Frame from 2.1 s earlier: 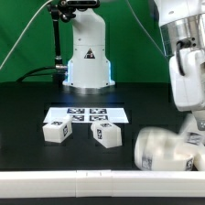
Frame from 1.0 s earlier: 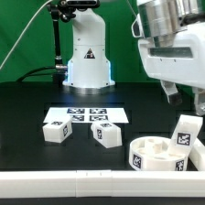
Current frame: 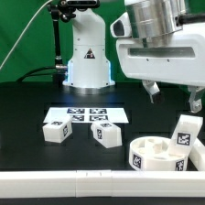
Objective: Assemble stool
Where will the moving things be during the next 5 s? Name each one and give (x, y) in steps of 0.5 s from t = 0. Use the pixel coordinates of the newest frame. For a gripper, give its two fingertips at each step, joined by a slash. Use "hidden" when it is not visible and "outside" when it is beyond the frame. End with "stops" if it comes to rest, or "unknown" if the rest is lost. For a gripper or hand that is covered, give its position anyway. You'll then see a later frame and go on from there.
gripper: (161, 104)/(191, 109) (138, 109)/(179, 107) (133, 112)/(172, 106) (113, 118)/(149, 112) (94, 128)/(128, 123) (89, 131)/(122, 125) (87, 123)/(120, 120) (87, 123)/(119, 120) (90, 124)/(122, 121) (91, 132)/(122, 129) (90, 136)/(121, 134)

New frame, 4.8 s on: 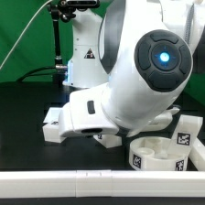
white stool leg: (107, 133) (105, 134) (104, 131) (106, 119) (108, 116) (116, 111) (123, 112) (125, 117) (123, 122) (136, 122) (147, 122)
gripper: (91, 135)/(122, 133) (92, 137)/(116, 135) (96, 137)/(112, 136) (98, 116)/(116, 115) (98, 118)/(116, 117) (104, 110)/(124, 109) (107, 110)/(127, 110) (113, 110)/(134, 110) (112, 110)/(133, 110) (132, 109)/(153, 109) (135, 111)/(157, 110)

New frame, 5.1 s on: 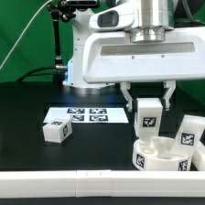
white stool leg: (148, 122) (150, 127) (151, 130) (151, 134) (152, 134) (153, 134) (153, 133) (153, 133) (153, 133) (153, 133) (149, 133)
gripper: (138, 111)/(159, 110) (139, 115)/(161, 115) (141, 120)/(163, 119) (141, 123)/(162, 122) (143, 123)/(163, 123) (131, 116)/(170, 115) (129, 111)/(169, 109) (127, 113)/(166, 111) (131, 118)/(169, 116) (134, 120)/(163, 119) (138, 120)/(158, 119)

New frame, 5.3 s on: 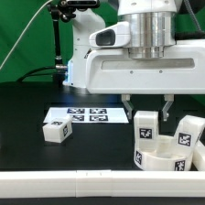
round white stool seat: (163, 155) (165, 155) (164, 154) (164, 153) (163, 151) (160, 149) stops
white stool leg: (187, 138) (188, 137) (189, 134) (189, 133) (186, 129) (182, 125) stops
white stool leg: (146, 134) (147, 133) (148, 133) (149, 132) (152, 131) (158, 130) stops
gripper: (138, 119)/(158, 120) (144, 118)/(161, 121) (148, 118)/(160, 122) (153, 118)/(160, 122) (159, 118)/(158, 123) (170, 118)/(161, 123) (175, 107)/(162, 114) (172, 99)/(171, 104) (162, 99)/(186, 100) (157, 101)/(190, 99) (152, 104)/(194, 101)

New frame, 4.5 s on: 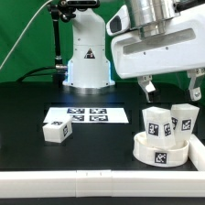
gripper: (157, 101)/(190, 99) (152, 104)/(194, 101) (152, 105)/(192, 101) (148, 110)/(181, 105) (145, 114)/(178, 108) (146, 119)/(177, 114) (147, 119)/(179, 112) (146, 122)/(177, 115) (153, 122)/(172, 118) (153, 122)/(170, 118) (152, 121)/(172, 122)

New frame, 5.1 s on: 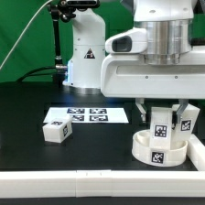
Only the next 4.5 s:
white stool leg: (183, 125) (180, 124) (178, 123) (175, 123) (170, 122) (164, 121) (160, 121) stops
white stool leg: (161, 130) (166, 130) (170, 130) (175, 131) (180, 133) (184, 133) stops
gripper: (152, 122)/(172, 122) (159, 121)/(177, 124) (162, 120)/(177, 125) (168, 120)/(175, 126) (177, 120)/(176, 126) (183, 120)/(178, 125) (188, 120)/(179, 125) (187, 114)/(175, 123) (171, 108)/(165, 116) (150, 111)/(154, 119)

